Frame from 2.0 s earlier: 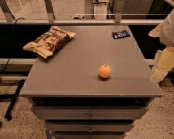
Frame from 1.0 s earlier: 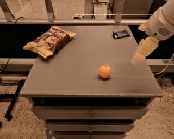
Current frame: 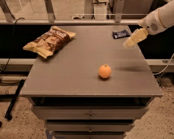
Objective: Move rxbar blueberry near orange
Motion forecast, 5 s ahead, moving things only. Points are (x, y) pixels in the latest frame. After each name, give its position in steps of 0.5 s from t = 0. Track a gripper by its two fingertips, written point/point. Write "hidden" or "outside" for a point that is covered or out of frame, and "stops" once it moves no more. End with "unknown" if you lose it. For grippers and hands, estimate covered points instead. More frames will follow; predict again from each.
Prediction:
robot gripper with yellow fingers: (125, 46)/(138, 23) (122, 45)/(136, 23) (117, 40)/(134, 23) (112, 36)/(131, 23) (109, 37)/(127, 24) (112, 37)/(128, 26) (114, 38)/(128, 28) (115, 37)/(123, 31) (116, 36)/(120, 33) (118, 32)/(120, 31) (120, 27)/(121, 26)

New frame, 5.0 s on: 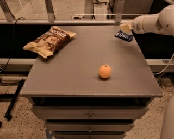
dark blue rxbar blueberry: (124, 36) (124, 36) (124, 36) (124, 36) (124, 36) (124, 36) (124, 36) (123, 36) (122, 37) (121, 36) (118, 36)
robot gripper with yellow fingers: (120, 27)/(121, 26) (119, 28)/(120, 26) (118, 30)/(118, 28) (117, 32)/(120, 28) (115, 36)/(125, 27) (114, 40)/(129, 26) (115, 42)/(131, 28) (117, 41)/(128, 31) (120, 37)/(123, 34) (120, 35)/(121, 33) (118, 34)/(119, 32)

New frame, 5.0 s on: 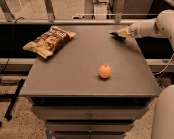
dark blue rxbar blueberry: (118, 36) (114, 36) (111, 37) (109, 39) (111, 45) (118, 53) (121, 58) (121, 62) (121, 66) stops
robot gripper with yellow fingers: (118, 34)/(119, 32) (114, 34)/(114, 32) (111, 35)/(112, 33) (109, 37)/(110, 35) (111, 43)/(112, 40) (118, 50)/(118, 47) (120, 55)/(121, 53) (120, 60)/(124, 53) (120, 64)/(127, 53) (126, 67)/(138, 46) (141, 61)/(155, 39)

